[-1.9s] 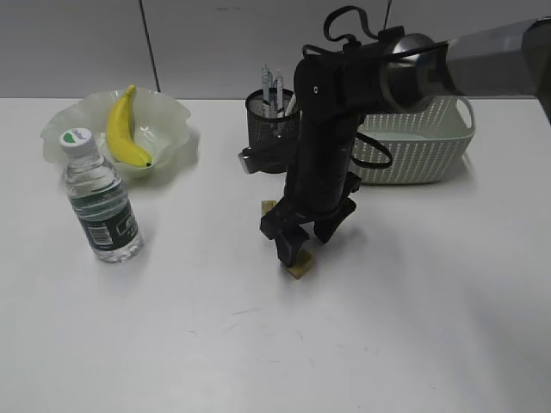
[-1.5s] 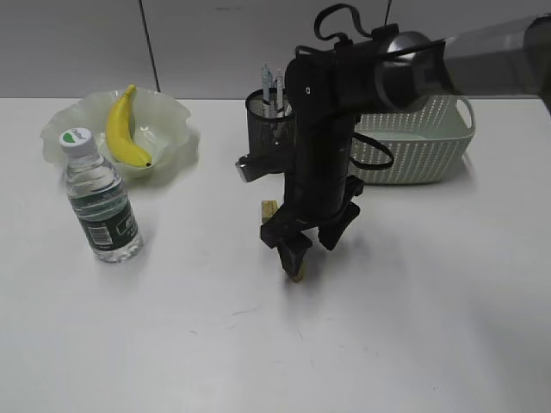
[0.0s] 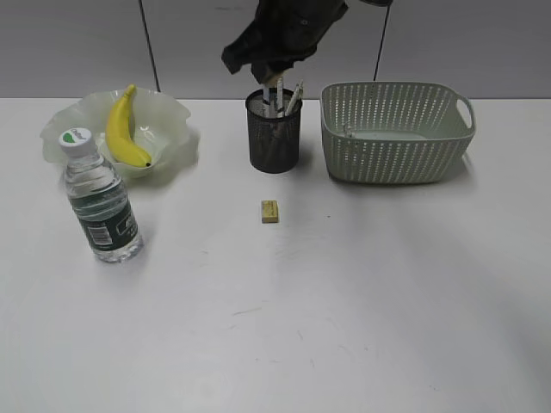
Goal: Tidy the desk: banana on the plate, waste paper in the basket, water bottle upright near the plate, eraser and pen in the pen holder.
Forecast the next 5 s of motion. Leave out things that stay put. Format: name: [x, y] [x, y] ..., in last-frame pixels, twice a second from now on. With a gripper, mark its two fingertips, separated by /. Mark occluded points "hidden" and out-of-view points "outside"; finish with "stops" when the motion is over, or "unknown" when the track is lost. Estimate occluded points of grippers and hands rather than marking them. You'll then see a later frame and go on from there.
robot's left gripper: outside outside outside outside outside outside outside outside [163, 137]/[184, 142] [270, 179]/[305, 183] [256, 189]/[290, 191]
robot's right gripper: [259, 74]/[266, 70] [264, 90]/[271, 87] [249, 96]/[278, 86] [288, 59]/[325, 46] [374, 35]/[422, 22] outside outside stops

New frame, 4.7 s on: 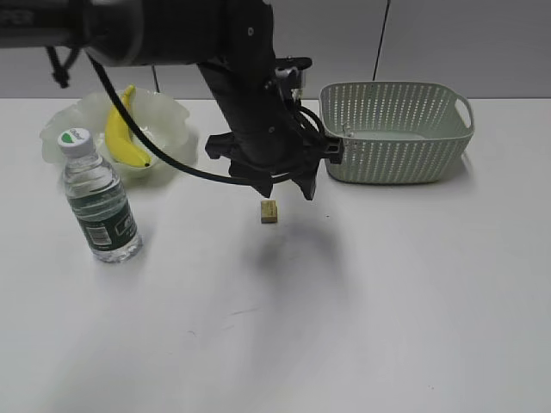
yellow eraser: [269, 211] [269, 211] [269, 211] [275, 202] [263, 127] [263, 90] hidden hidden hidden hidden hidden
robot's left gripper: [271, 190]/[307, 193] [258, 198]/[291, 199] [257, 211]/[285, 213] [263, 209]/[276, 210] [261, 106]/[275, 107] [256, 94]/[269, 90] [261, 99]/[273, 96] [251, 88]/[278, 82] outside outside outside

